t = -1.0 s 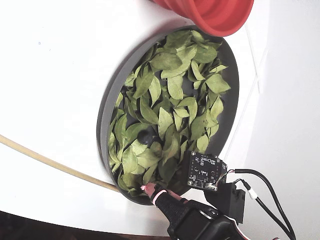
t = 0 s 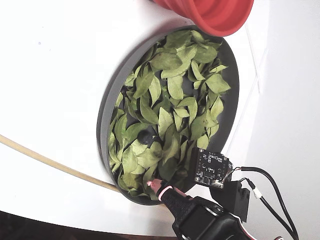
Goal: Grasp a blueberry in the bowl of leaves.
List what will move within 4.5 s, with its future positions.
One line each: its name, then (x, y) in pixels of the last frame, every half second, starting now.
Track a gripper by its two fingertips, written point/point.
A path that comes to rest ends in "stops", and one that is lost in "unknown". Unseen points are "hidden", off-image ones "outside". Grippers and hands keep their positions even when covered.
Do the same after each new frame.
gripper: (165, 189)/(159, 185) (159, 179)/(153, 175) (155, 164)/(148, 160) (154, 153)/(148, 149) (154, 145)/(148, 141) (149, 142)/(143, 138) (152, 136)/(146, 131) (152, 137)/(147, 134) stops

